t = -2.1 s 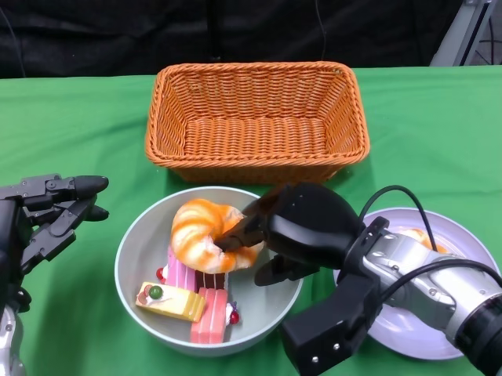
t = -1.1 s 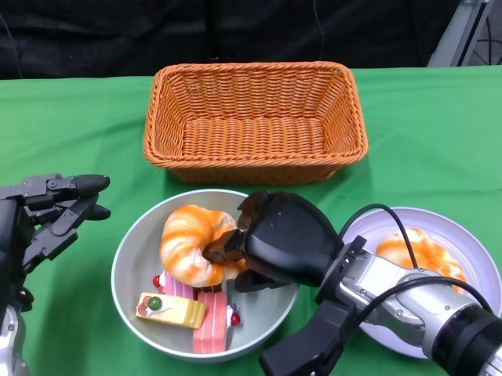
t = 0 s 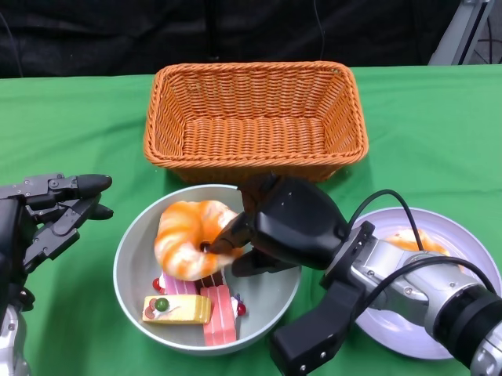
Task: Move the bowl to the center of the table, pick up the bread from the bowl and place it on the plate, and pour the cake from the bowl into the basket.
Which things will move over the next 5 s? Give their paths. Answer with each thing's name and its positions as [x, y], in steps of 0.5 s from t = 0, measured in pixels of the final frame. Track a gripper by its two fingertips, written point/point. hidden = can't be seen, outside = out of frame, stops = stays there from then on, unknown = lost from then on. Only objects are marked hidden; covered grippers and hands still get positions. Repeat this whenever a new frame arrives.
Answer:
pale green bowl: [207, 269] [209, 266] [209, 266] [209, 266] [209, 266] [209, 266] [210, 264] [210, 262] [208, 260] stops
croissant bread: [198, 240] [194, 232] [210, 230] [210, 231] [209, 232] [207, 232] [204, 231] [201, 228] [199, 224] [198, 216] [195, 187]
yellow cake slice: [177, 309] [182, 308] [182, 308] [182, 308] [182, 308] [182, 308] [185, 307] [186, 305] [184, 303] [192, 304] [193, 304]
salmon cake slice: [220, 315] [224, 310] [224, 310] [224, 310] [224, 310] [224, 310] [227, 307] [228, 304] [226, 301] [231, 298] [232, 298]
chocolate cake slice: [209, 270] [209, 266] [209, 266] [209, 266] [209, 266] [208, 266] [207, 265] [206, 263] [206, 260] [206, 258] [205, 256]
left gripper: [99, 197]/[111, 181] [100, 197]/[112, 181] [100, 197]/[112, 181] [101, 197]/[113, 181] [100, 197]/[112, 181] [99, 196]/[111, 180] [95, 194]/[107, 178] [83, 189]/[96, 171] [68, 180]/[82, 162] stops
right gripper: [233, 270]/[208, 249] [228, 246]/[210, 237] [231, 239]/[214, 231] [231, 261]/[189, 214] [225, 277]/[173, 208] [219, 279]/[170, 206] [216, 273]/[173, 204] [214, 264]/[175, 204] [213, 248]/[177, 207] [213, 235]/[181, 202] [215, 204]/[187, 165]

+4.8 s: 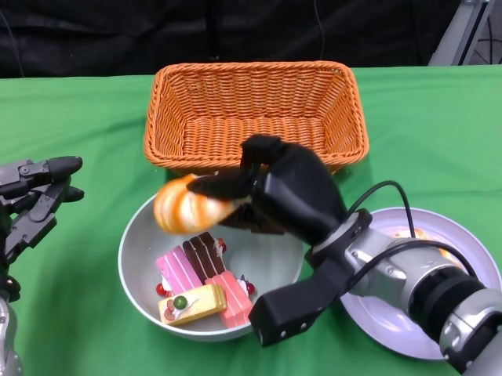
croissant bread: [200, 204] [203, 181] [252, 182] [329, 174] [395, 166] [430, 176] [433, 192] [425, 205] [417, 218] [418, 220] [428, 214]
left gripper: [68, 180]/[82, 162] [68, 180]/[81, 162] [66, 179]/[79, 161] [63, 178]/[77, 160] [63, 178]/[77, 160] [60, 178]/[73, 160] [56, 176]/[71, 157] stops
right gripper: [215, 221]/[187, 186] [230, 199]/[202, 157] [281, 204]/[259, 156] [351, 199]/[345, 150] [410, 190]/[420, 144] [443, 202]/[447, 161] [448, 219]/[443, 178] [443, 228]/[433, 190] [437, 238]/[422, 203] [440, 240]/[422, 205] [451, 235]/[432, 200]

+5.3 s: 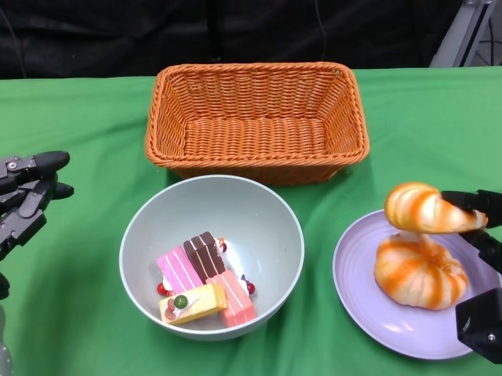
croissant bread: [434, 209] [433, 226] [432, 243] [446, 272] [456, 286] stops
left gripper: [55, 176]/[69, 157] [54, 175]/[68, 156] [53, 174]/[67, 155] [53, 173]/[67, 154] [53, 171]/[67, 152] [53, 171]/[67, 151] [58, 174]/[72, 154] [84, 197]/[99, 175] [108, 253]/[135, 204] [121, 308]/[167, 231] [133, 304]/[179, 245]
right gripper: [458, 232]/[439, 196] [458, 256]/[436, 215] [459, 280]/[432, 234] [467, 290]/[432, 236] [464, 278]/[431, 212] [443, 247]/[421, 181] [413, 207]/[400, 160] [391, 192]/[385, 182] [393, 196]/[393, 195] [395, 195]/[395, 191] [395, 195]/[395, 190]

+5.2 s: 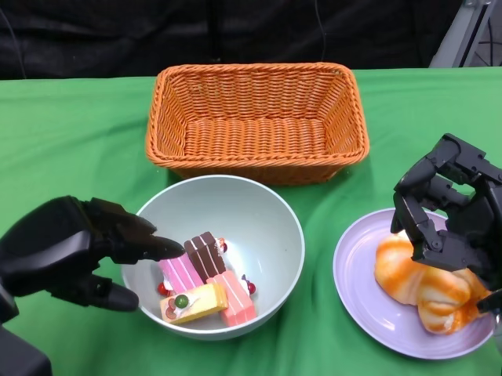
pale green bowl: [212, 258] [212, 258] [212, 258] [212, 257] [212, 256] [215, 255] [217, 254] [218, 254] [220, 248] [224, 239] [228, 243]
yellow cake slice: [193, 304] [193, 304] [193, 304] [194, 304] [198, 302] [204, 302] [210, 301] [211, 300] [217, 292] [228, 279] [233, 278]
salmon cake slice: [232, 298] [232, 298] [232, 298] [233, 298] [235, 295] [239, 292] [243, 290] [244, 289] [248, 281] [253, 269] [257, 271]
pink cake slice: [179, 271] [179, 271] [179, 271] [179, 271] [182, 271] [188, 270] [194, 270] [195, 269] [197, 266] [200, 260] [203, 264]
chocolate cake slice: [205, 255] [205, 255] [205, 255] [205, 255] [208, 254] [213, 252] [219, 250] [219, 249] [218, 244] [215, 236] [216, 239]
left gripper: [137, 302]/[184, 251] [117, 286]/[165, 248] [105, 305]/[157, 276] [113, 322]/[165, 299] [120, 325]/[167, 307] [124, 325]/[177, 304] [128, 324]/[188, 300] [137, 322]/[190, 301] [150, 315]/[191, 297] [166, 306]/[194, 289] [167, 306]/[191, 284]

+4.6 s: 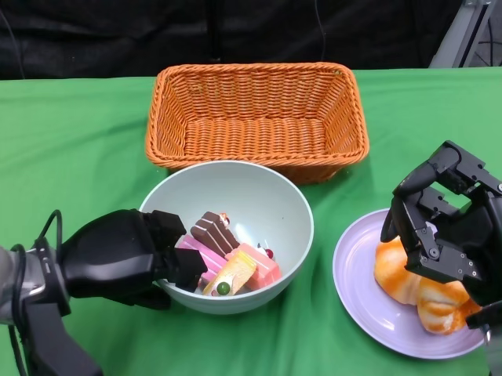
pale green bowl: [224, 237] [229, 244] [238, 218] [255, 169] [272, 121] [292, 86] [315, 62] [328, 44] [338, 37] [334, 36] [323, 35]
yellow cake slice: [230, 277] [234, 278] [246, 248] [270, 190] [295, 131] hidden hidden hidden hidden hidden [284, 111]
salmon cake slice: [254, 266] [258, 273] [272, 243] hidden hidden hidden hidden hidden [315, 125] [291, 121] [258, 115]
pink cake slice: [201, 259] [204, 266] [210, 240] hidden hidden hidden hidden hidden hidden hidden hidden
chocolate cake slice: [215, 234] [217, 240] [224, 215] [243, 170] [261, 125] hidden hidden hidden hidden hidden hidden
left gripper: [169, 304]/[195, 287] [166, 307]/[191, 284] [175, 285]/[190, 253] [210, 237]/[221, 194] [246, 189]/[253, 136] [277, 149]/[275, 89] [306, 110]/[289, 46] [318, 61]/[281, 11] [317, 29]/[276, 3] [303, 14]/[269, 10] [286, 6]/[262, 19]
right gripper: [394, 199]/[395, 193] [393, 201]/[393, 195] [391, 204]/[390, 197] [375, 219]/[373, 213] [360, 234]/[357, 229] [350, 246]/[346, 241] [347, 252]/[343, 247] [345, 256]/[341, 251] [343, 258]/[339, 254] [342, 260]/[337, 256] [341, 262]/[336, 257]

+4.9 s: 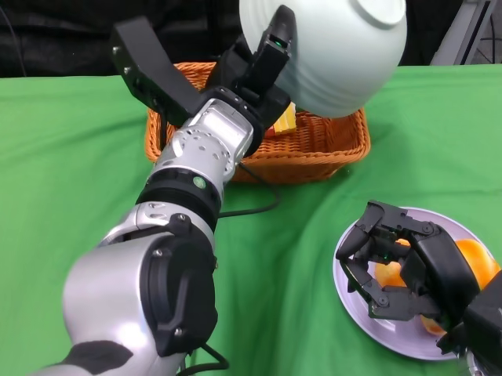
pale green bowl: [323, 36] [321, 32] [329, 20] [355, 14] [333, 17] [253, 35] [210, 104] [208, 187] [197, 254] [190, 253] [184, 253]
left gripper: [286, 8]/[263, 20] [284, 0]/[259, 16] [298, 0]/[267, 8] [338, 46]/[290, 0] [305, 93]/[309, 23] [227, 126]/[238, 80] [178, 199]/[190, 175] [154, 272]/[167, 262] [130, 322]/[143, 312] [131, 324]/[145, 314] [133, 326]/[147, 315]
right gripper: [341, 262]/[336, 257] [340, 262]/[336, 258] [340, 262]/[336, 258] [341, 264]/[337, 260] [341, 265]/[338, 261] [340, 258]/[338, 254] [343, 254]/[341, 249] [344, 251]/[341, 246] [345, 247]/[343, 243] [347, 245]/[345, 241] [349, 243]/[347, 239]

